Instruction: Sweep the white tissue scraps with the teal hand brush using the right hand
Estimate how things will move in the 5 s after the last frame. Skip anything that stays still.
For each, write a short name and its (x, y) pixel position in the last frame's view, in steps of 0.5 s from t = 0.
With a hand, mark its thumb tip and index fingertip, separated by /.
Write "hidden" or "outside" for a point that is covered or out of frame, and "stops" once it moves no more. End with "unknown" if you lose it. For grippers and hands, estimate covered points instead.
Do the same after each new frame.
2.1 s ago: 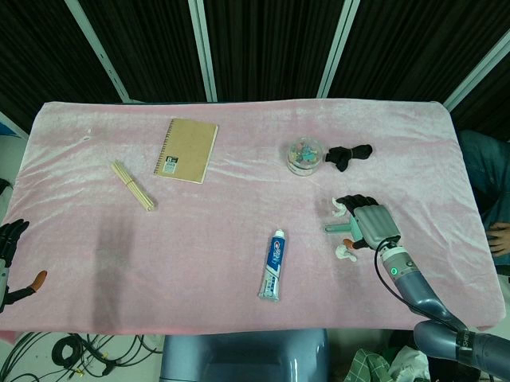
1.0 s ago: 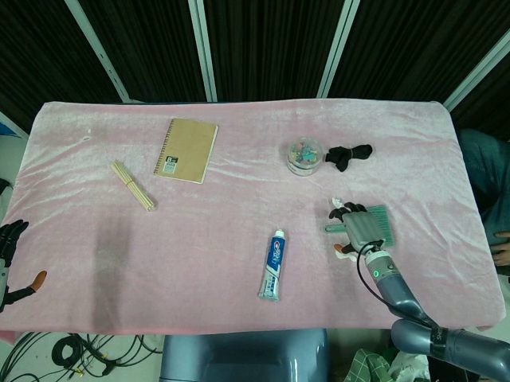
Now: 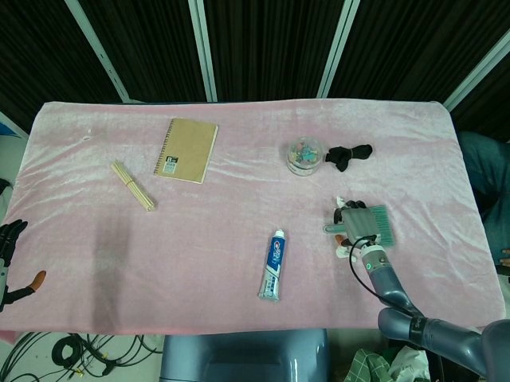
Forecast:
teal hand brush: (364, 227) (364, 227) (363, 227) (360, 226) (359, 228) (367, 242) (357, 254) (343, 246) (333, 218) (333, 201) (339, 211)
crumpled white tissue scrap: (345, 253) (345, 253) (345, 253) (344, 252) (344, 251) (344, 251) (344, 251) (343, 249) (338, 239) (333, 227) (333, 228)
right robot hand: (335, 236)/(335, 223) (339, 234)/(339, 225) (338, 234)/(337, 225) (334, 231)/(334, 222) (336, 230)/(337, 221) (349, 239)/(350, 229) (338, 246)/(341, 237) (325, 236)/(330, 228) (322, 204)/(328, 197) (322, 186)/(329, 178) (323, 202)/(326, 193)

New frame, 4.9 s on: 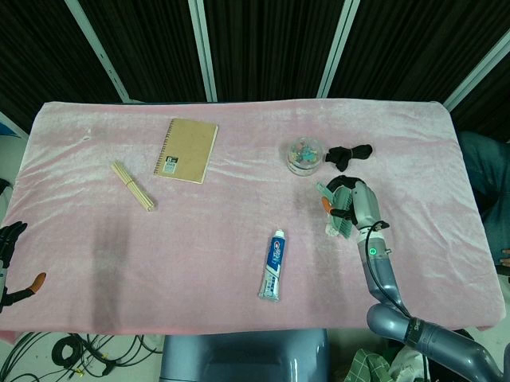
teal hand brush: (339, 209) (339, 220) (327, 205) (302, 204) (323, 201) (328, 208) (311, 208) (294, 204) (285, 200) (322, 204) (348, 212)
curled white tissue scrap: (335, 209) (335, 209) (328, 206) (301, 202) (309, 192) (307, 192) (306, 193) (300, 192) (284, 190) stops
crumpled white tissue scrap: (333, 228) (333, 228) (326, 225) (297, 226) (295, 228) (295, 228) (295, 228) (288, 230) stops
right robot hand: (324, 198)/(327, 189) (320, 215)/(321, 206) (316, 193)/(320, 184) (304, 185)/(303, 182) (320, 185)/(320, 180) (313, 203)/(315, 194) (297, 197)/(300, 189) (290, 188)/(296, 181) (292, 181)/(289, 177) (314, 196)/(313, 189) (328, 215)/(327, 205)

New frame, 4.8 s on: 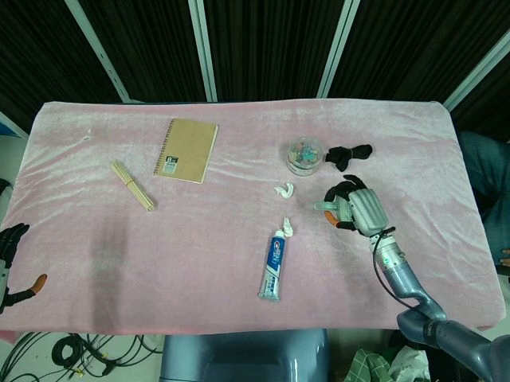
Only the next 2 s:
teal hand brush: (345, 209) (352, 215) (353, 222) (346, 228) (345, 229)
right robot hand: (326, 212)/(325, 201) (330, 219)/(329, 209) (330, 227)/(329, 216) (326, 233)/(324, 212) (328, 229)/(325, 193)

